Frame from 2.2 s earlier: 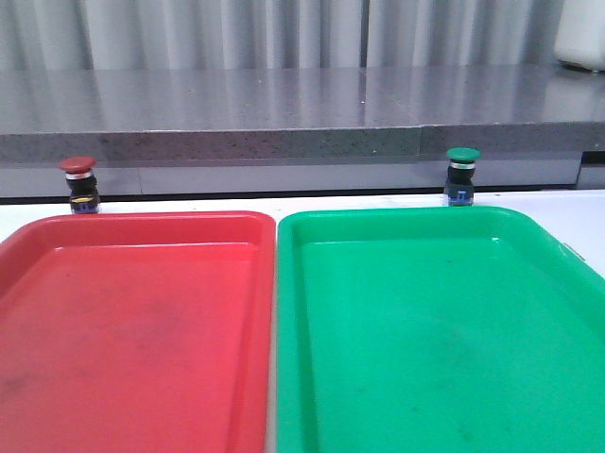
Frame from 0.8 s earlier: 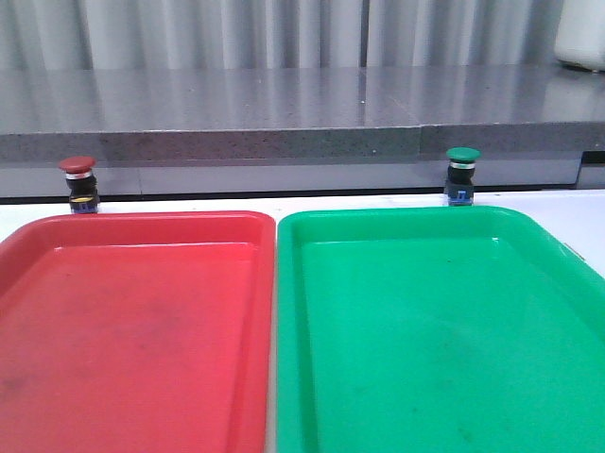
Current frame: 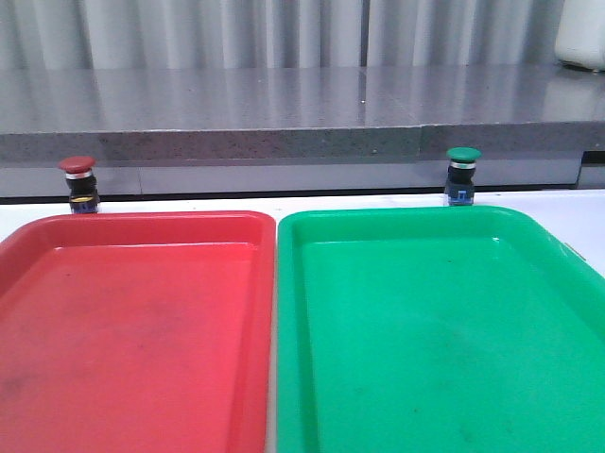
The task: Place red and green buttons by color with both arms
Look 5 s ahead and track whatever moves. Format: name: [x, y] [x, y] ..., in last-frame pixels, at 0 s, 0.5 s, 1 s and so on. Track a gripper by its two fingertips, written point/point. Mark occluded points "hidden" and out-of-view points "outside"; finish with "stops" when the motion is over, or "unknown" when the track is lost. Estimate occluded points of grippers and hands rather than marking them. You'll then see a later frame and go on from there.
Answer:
red push button: [81, 186] [81, 186] [81, 186] [81, 186] [81, 186] [75, 164] [64, 129] [63, 132] [75, 193] [88, 253] [95, 287]
robot's left gripper: outside outside outside outside [27, 111]/[84, 107] [49, 158]/[90, 156] [53, 154]/[81, 152] [17, 50]/[52, 48] [84, 221]/[118, 226] [90, 241]/[125, 247] [84, 215]/[152, 220]

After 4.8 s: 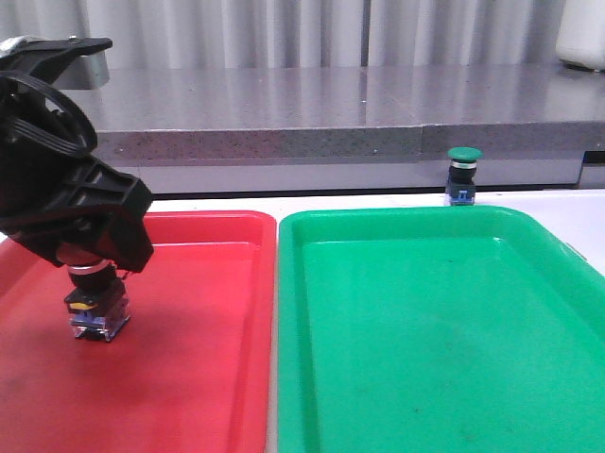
green push button: [461, 177] [461, 177] [461, 177] [461, 177] [461, 177] [461, 177] [461, 177] [461, 177] [461, 177] [463, 177] [476, 95]
robot's left gripper: [82, 241]/[135, 248] [75, 85]/[134, 86] outside outside stops
robot's right gripper: outside outside outside outside outside outside [575, 49]/outside [445, 117]/[506, 112] [436, 166]/[492, 166] [447, 170]/[477, 170] [457, 80]/[490, 80]

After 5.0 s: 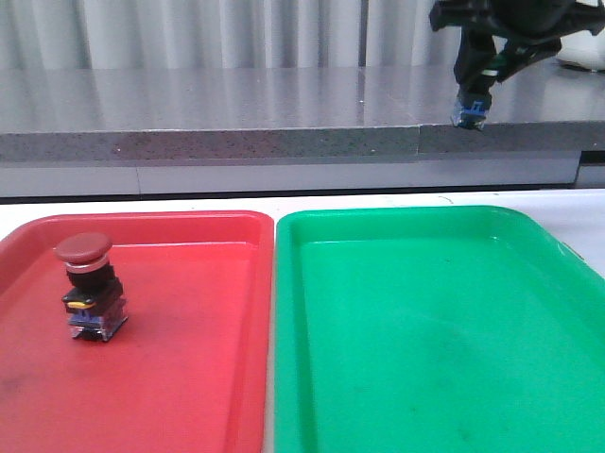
green push button: [476, 92] [447, 205] [443, 259] [441, 280] stops
robot's right gripper: [456, 74]/[490, 74] [412, 201]/[452, 195] [405, 254]/[444, 246] [398, 277]/[462, 261] [425, 84]/[461, 82] [590, 17]/[591, 17] outside outside stops

